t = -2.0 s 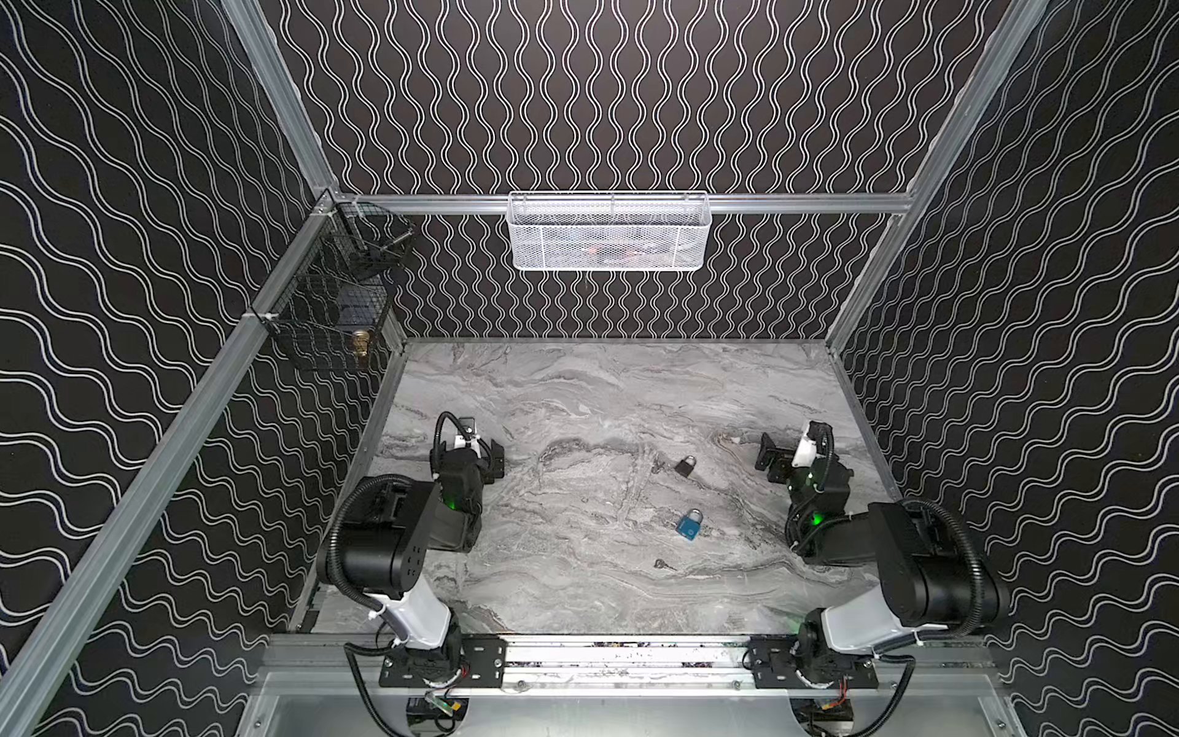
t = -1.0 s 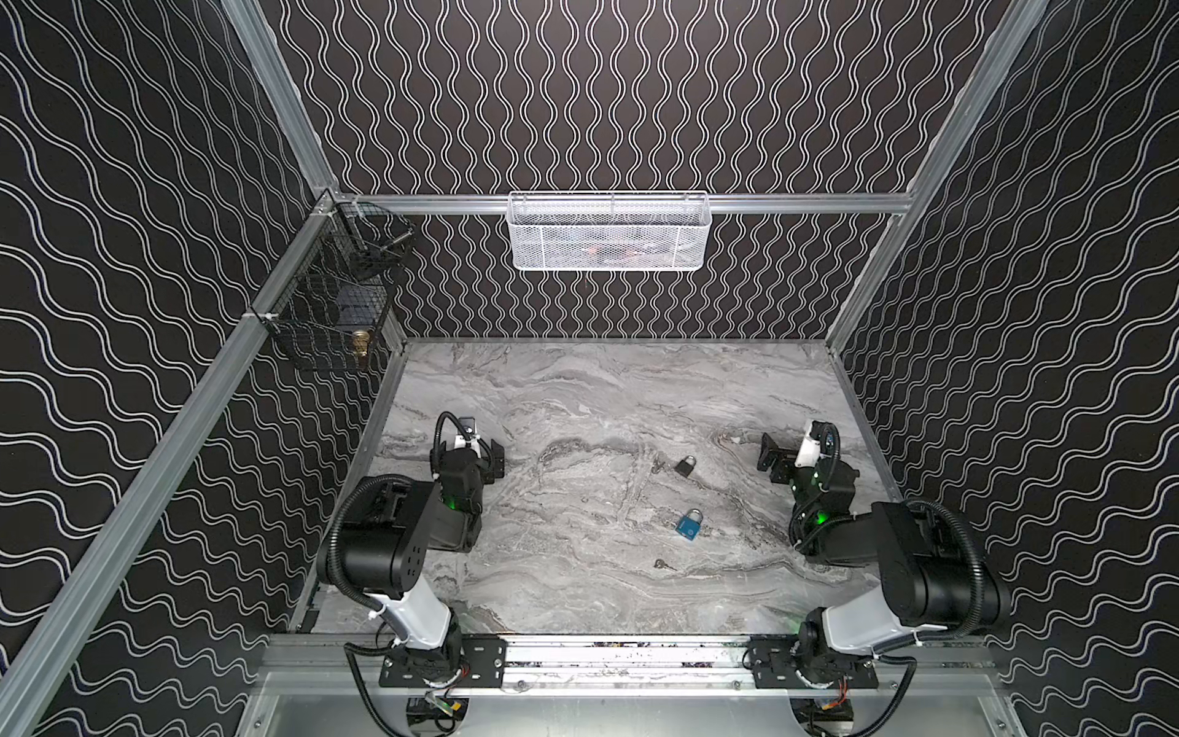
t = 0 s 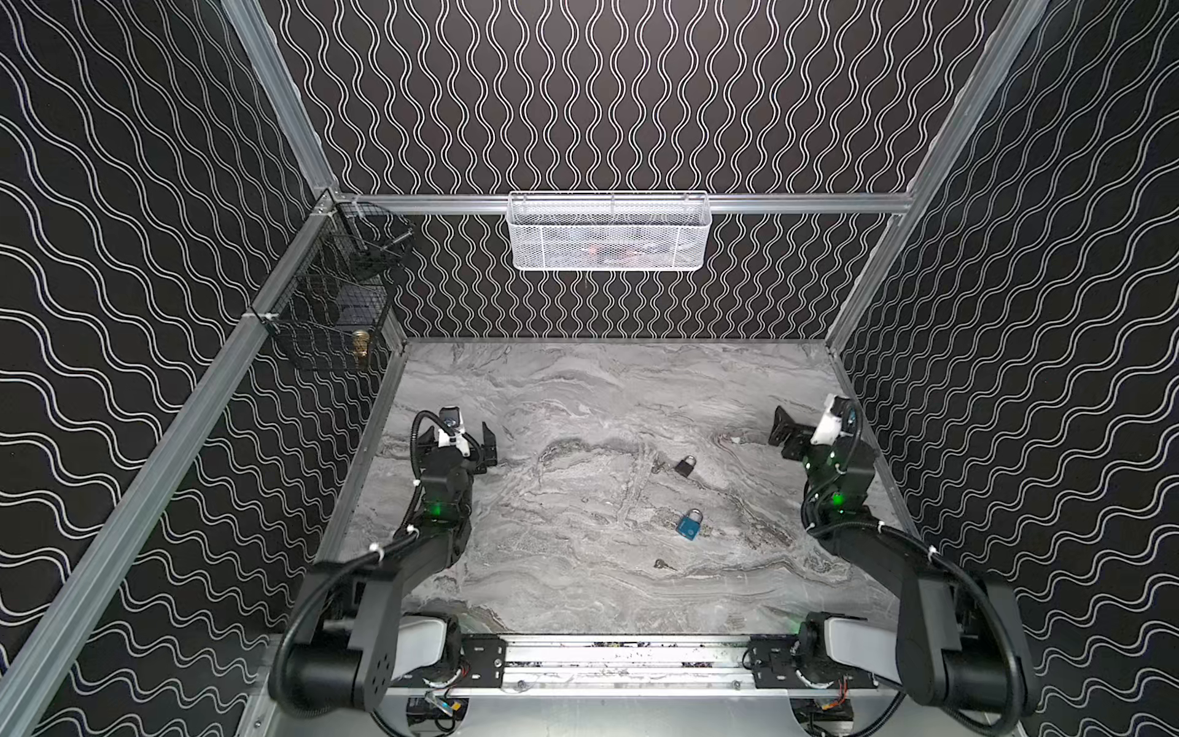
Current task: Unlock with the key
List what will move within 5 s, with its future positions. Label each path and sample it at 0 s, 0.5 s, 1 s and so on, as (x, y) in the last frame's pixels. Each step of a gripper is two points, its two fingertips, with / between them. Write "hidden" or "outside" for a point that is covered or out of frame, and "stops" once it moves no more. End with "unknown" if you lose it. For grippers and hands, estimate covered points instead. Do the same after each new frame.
robot's left gripper: (435, 428)/(484, 425) (439, 442)/(483, 425) (478, 454)/(517, 439) (528, 484)/(569, 479) (552, 511)/(594, 515) (572, 538)/(615, 545) (566, 533)/(610, 539) (562, 531)/(607, 536) (559, 530)/(604, 535) (558, 529)/(603, 533) (564, 518)/(609, 521)
robot's right gripper: (780, 408)/(825, 418) (793, 411)/(825, 439) (764, 418)/(795, 448) (687, 465)/(726, 479) (662, 529)/(702, 532) (647, 568)/(682, 568) (646, 574)/(670, 574) (643, 565)/(663, 566) (648, 562)/(662, 562) (653, 561)/(656, 561) (645, 547)/(646, 547)

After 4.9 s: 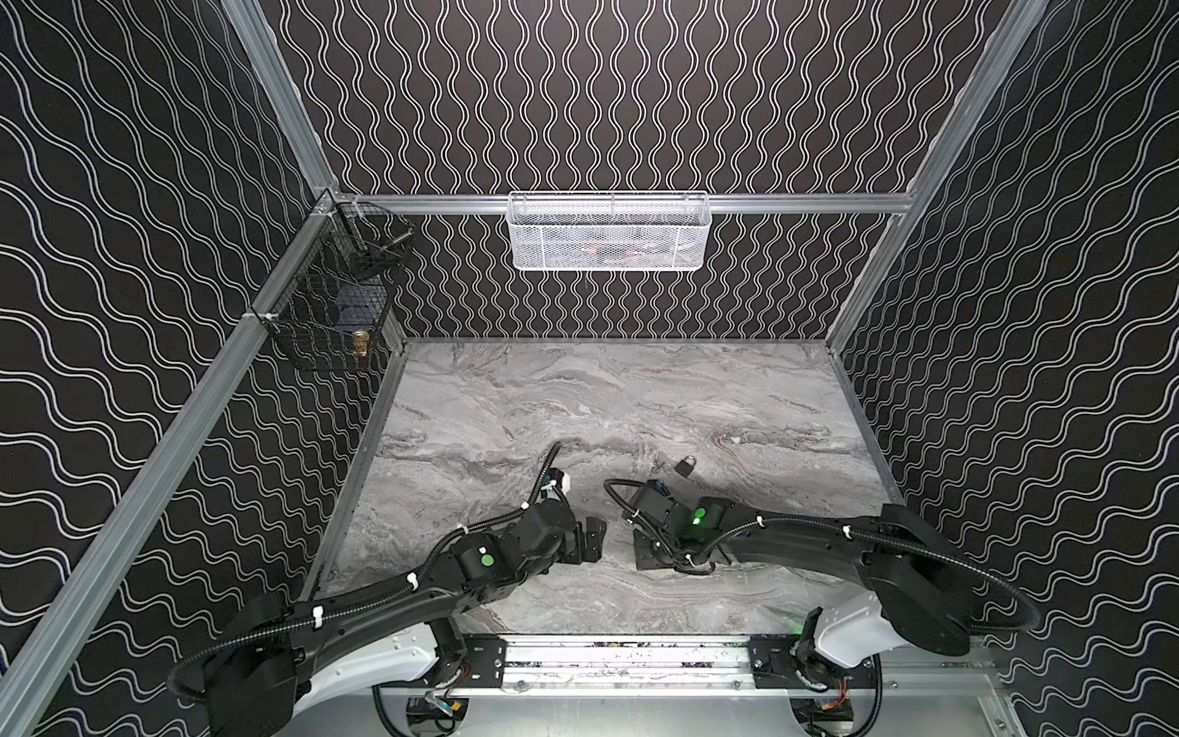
small key with ring: hidden hidden hidden hidden (597, 439) (575, 440) stops
robot's left gripper: (561, 523)/(606, 527) (567, 490)/(612, 503) (582, 479)/(618, 502) (564, 444)/(594, 442) (575, 447)/(587, 421) (583, 440)/(586, 411) (582, 440)/(581, 412) (573, 438)/(572, 417) stops
robot's right gripper: (647, 553)/(648, 553) (646, 513)/(647, 513) (646, 479)/(647, 479) (635, 462)/(636, 462) (598, 437)/(599, 437) (577, 440)/(577, 440) (572, 444)/(572, 443) (579, 449)/(580, 448) (577, 442)/(577, 441) (567, 436)/(568, 435) (573, 447)/(574, 446)

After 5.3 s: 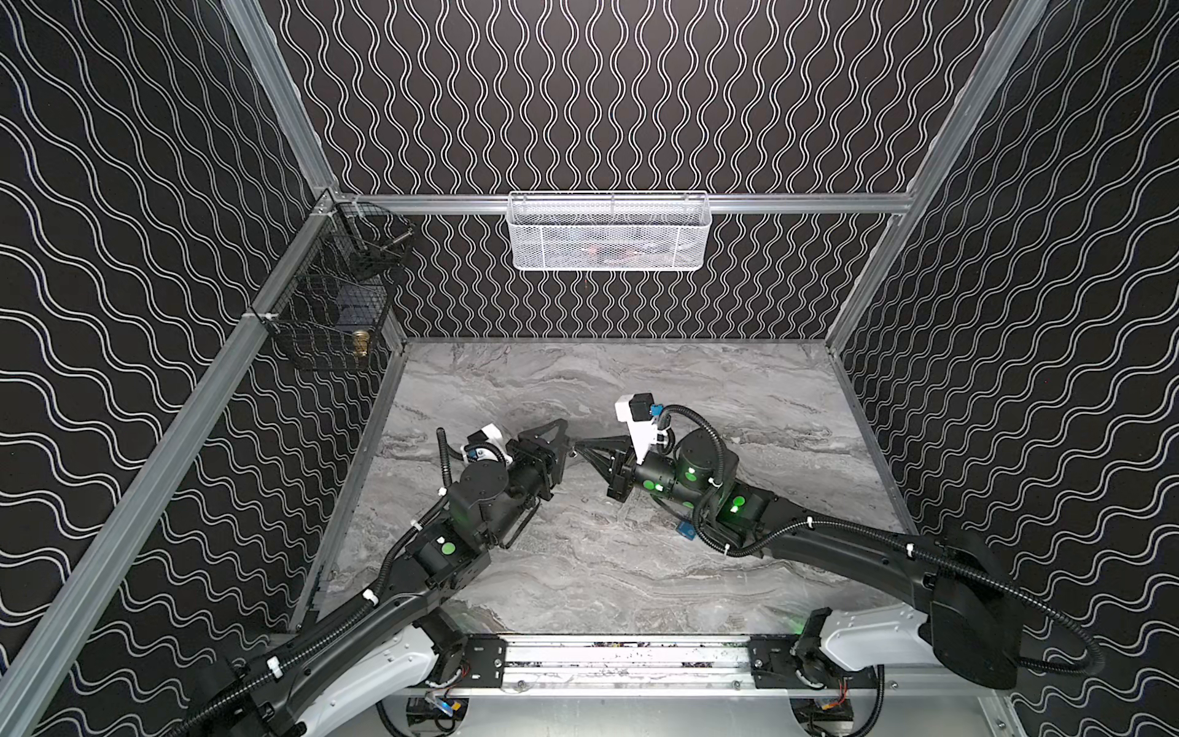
small key with ring: (571, 448) (573, 446) (563, 449) (561, 457) (576, 464) (584, 458) (586, 455) (588, 454) (615, 450) (662, 447) (693, 459)
robot's left gripper: (567, 436)/(566, 421) (566, 432)/(566, 429) (561, 433)/(561, 431) (554, 440)/(555, 439) (575, 443)/(576, 443) (584, 437)/(585, 437) (586, 433)/(587, 433) (586, 432)/(587, 432) (580, 422)/(596, 424) (603, 441)/(633, 440) (649, 493)/(686, 501)
robot's right gripper: (577, 445)/(577, 445) (579, 443)/(579, 442) (581, 443)/(590, 434) (586, 450)/(602, 439) (590, 455)/(600, 450) (587, 467)/(591, 463) (583, 466)/(585, 464) (584, 463)/(584, 463) (615, 450)/(615, 450) (663, 454)/(663, 454) (696, 457)/(697, 457)

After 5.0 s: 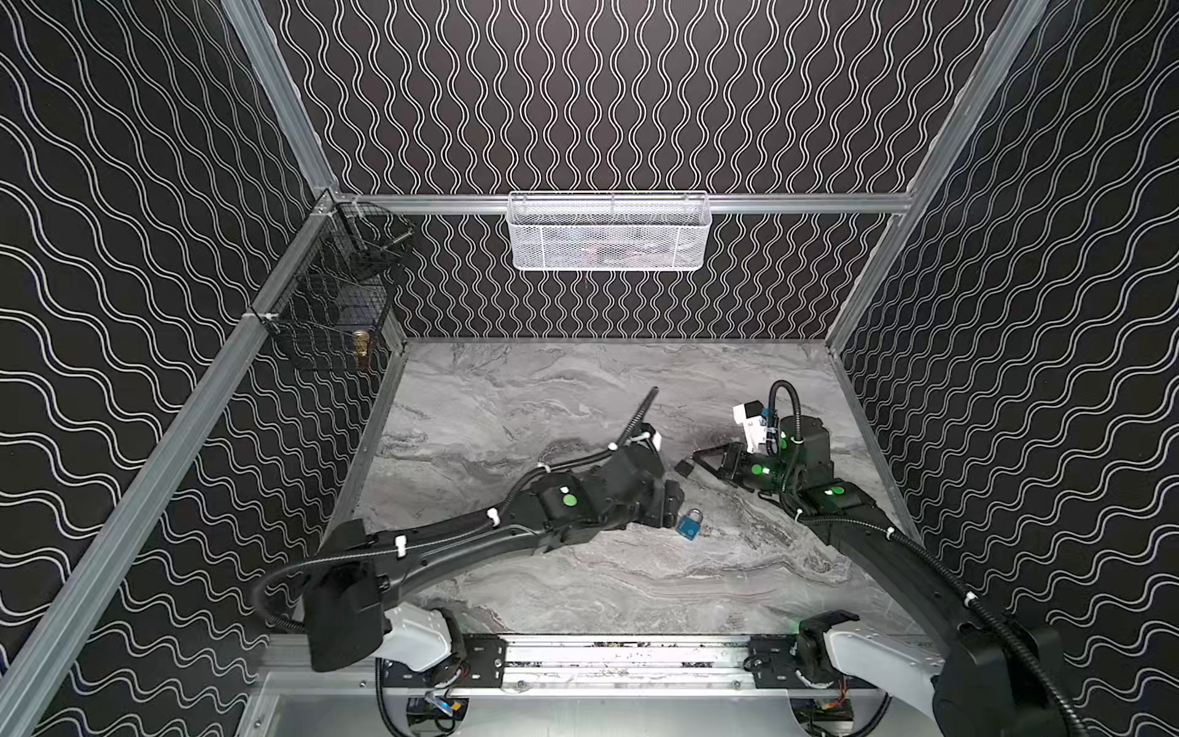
small key with ring: (693, 459) hidden hidden hidden hidden hidden hidden (661, 494) stops
robot's left gripper: (647, 489)/(684, 497) (669, 523)/(705, 538) (668, 521)/(700, 537) (676, 522)/(703, 536) (663, 523)/(682, 531) (587, 540)/(612, 542) (578, 538)/(605, 536) (576, 540)/(599, 538) stops
robot's right gripper: (694, 456)/(695, 456) (715, 454)/(716, 455) (720, 449)/(721, 450) (720, 449)/(721, 450) (718, 448)/(719, 449) (688, 467)/(688, 467) (667, 487)/(668, 488) (664, 495)/(665, 495) (661, 494)/(661, 494) stops

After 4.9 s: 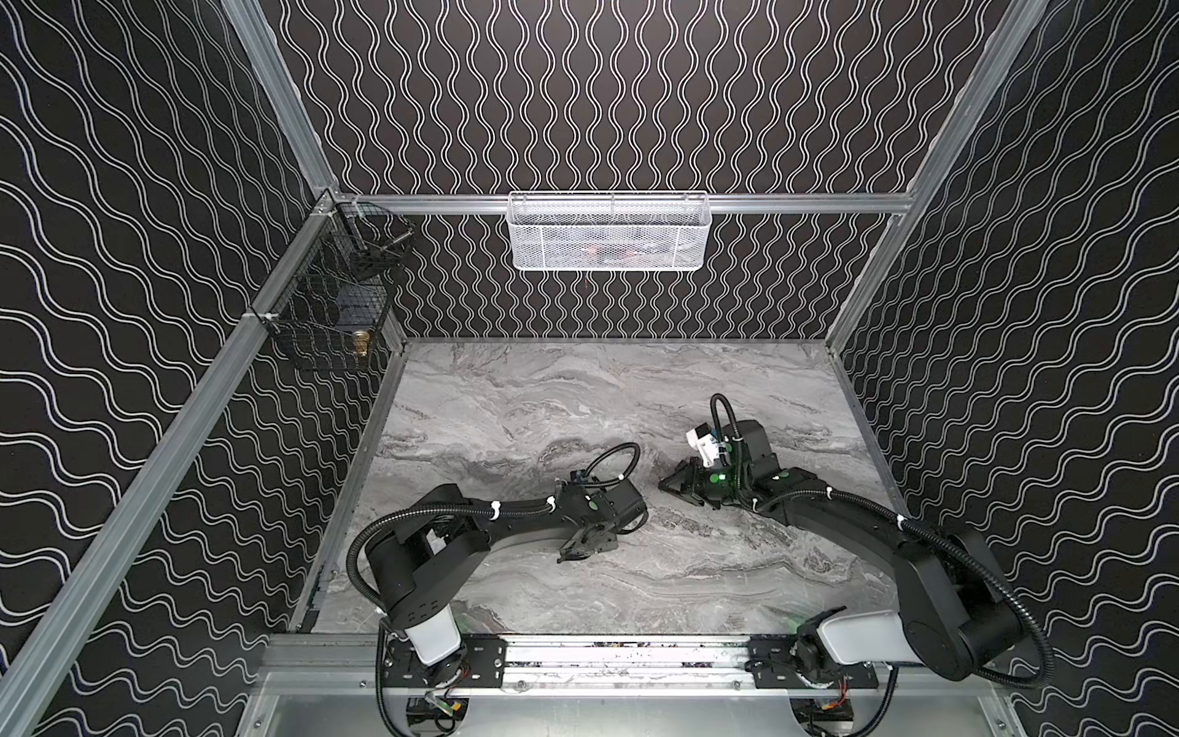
small key with ring: (656, 486) (649, 493) (624, 511) (586, 514) hidden hidden hidden hidden hidden hidden hidden
robot's left gripper: (577, 543)/(597, 540) (577, 540)/(596, 537) (565, 500)/(582, 491) (561, 488)/(577, 477) stops
robot's right gripper: (659, 486)/(660, 487) (652, 493)/(653, 493) (628, 520)/(629, 521) (587, 519)/(588, 519) (577, 512)/(578, 512) (577, 507)/(578, 507) (581, 501)/(582, 501) (580, 499)/(581, 499) (586, 496)/(587, 496) (583, 496)/(584, 496) (577, 492)/(578, 492)

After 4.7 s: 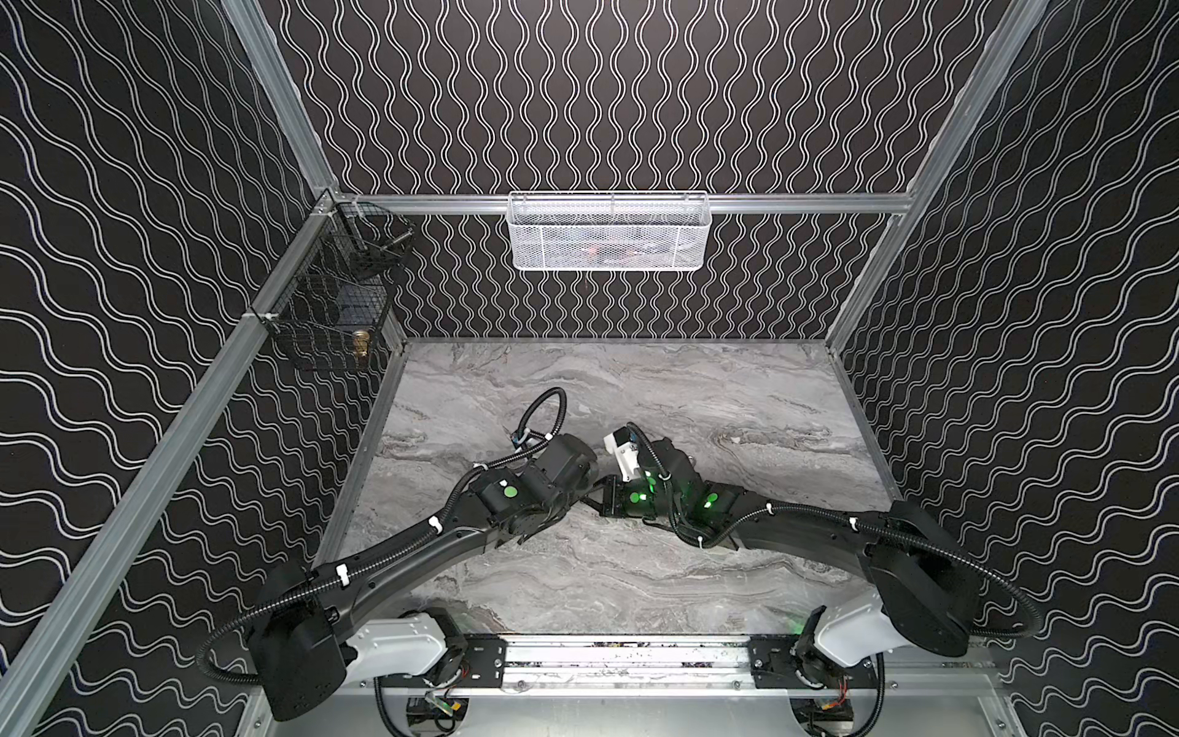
robot's left gripper: (571, 486)/(585, 475) (569, 482)/(584, 470) (568, 478)/(583, 467) (569, 477)/(584, 466) (570, 476)/(585, 465) (570, 465)/(584, 453) (570, 465)/(584, 453) (571, 464)/(586, 453) (572, 463)/(587, 452) (577, 458)/(590, 446) (582, 455)/(594, 442)
robot's right gripper: (579, 494)/(580, 494) (580, 492)/(581, 492) (584, 494)/(590, 494) (582, 491)/(582, 491) (580, 486)/(582, 487) (585, 485)/(591, 486) (581, 472)/(587, 475) (581, 473)/(586, 475) (582, 471)/(583, 471) (583, 466)/(584, 466) (586, 461)/(587, 462)

